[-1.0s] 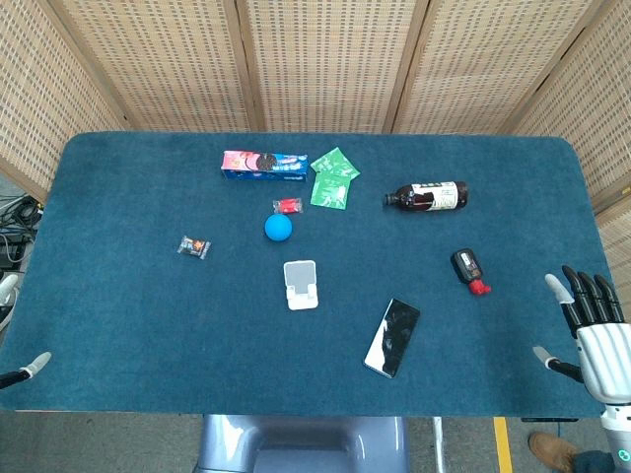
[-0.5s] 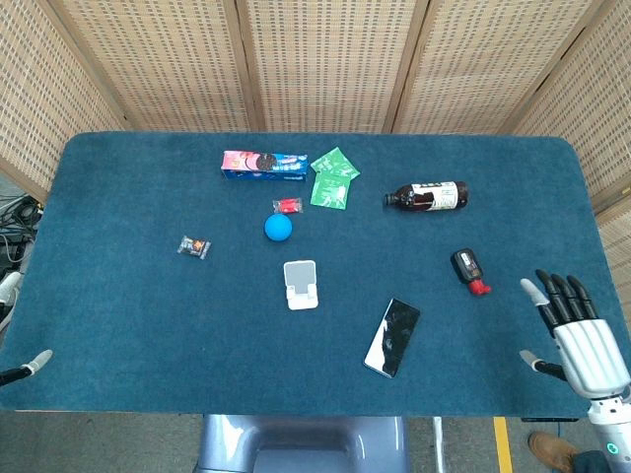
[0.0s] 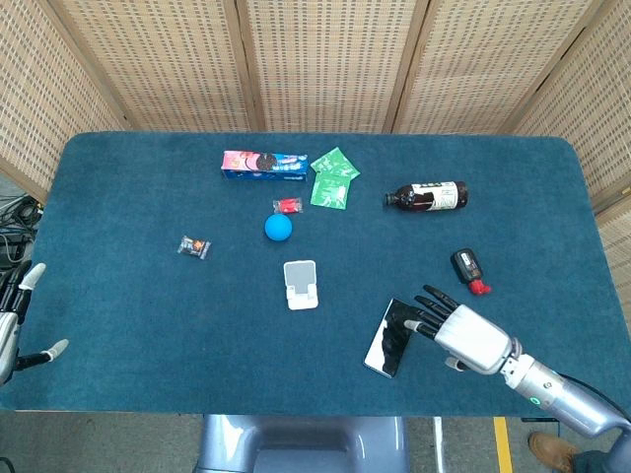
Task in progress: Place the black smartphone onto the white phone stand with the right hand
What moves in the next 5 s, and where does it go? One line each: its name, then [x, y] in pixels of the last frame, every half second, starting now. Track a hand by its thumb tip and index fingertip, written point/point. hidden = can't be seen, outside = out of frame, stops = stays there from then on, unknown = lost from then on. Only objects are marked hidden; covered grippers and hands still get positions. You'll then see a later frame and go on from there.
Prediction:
black smartphone: [391, 338] [391, 338] [391, 338] [391, 338] [391, 338] [391, 338] [390, 337] [391, 338] [388, 328] [366, 278] [318, 263]
right robot hand: [448, 362]/[405, 323] [415, 362]/[376, 337] [409, 362]/[370, 346] [405, 362]/[368, 349] [403, 361]/[367, 350] [401, 360]/[365, 348] [400, 358]/[360, 344] [401, 359]/[362, 347] [398, 348]/[360, 343] [376, 303]/[340, 310] [339, 287]/[298, 301]

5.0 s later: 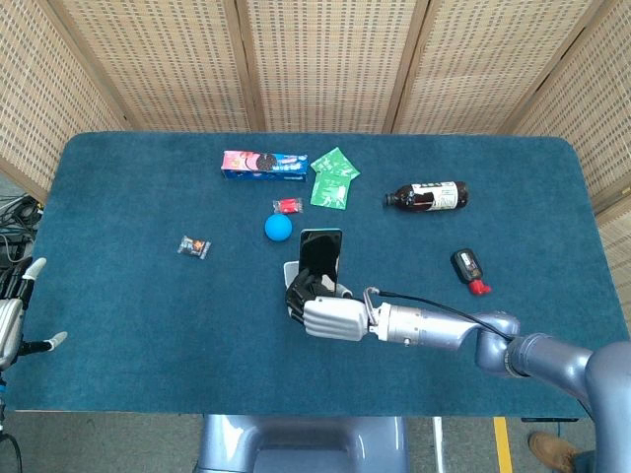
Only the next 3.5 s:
black smartphone: [318, 263] [306, 263] [302, 265] [300, 265] stops
right robot hand: [339, 287]/[298, 301] [327, 280]/[285, 288] [322, 281]/[280, 287] [320, 280]/[278, 286] [318, 280]/[273, 289] [320, 280]/[263, 292] [341, 270]/[285, 277] [408, 239]/[370, 218]

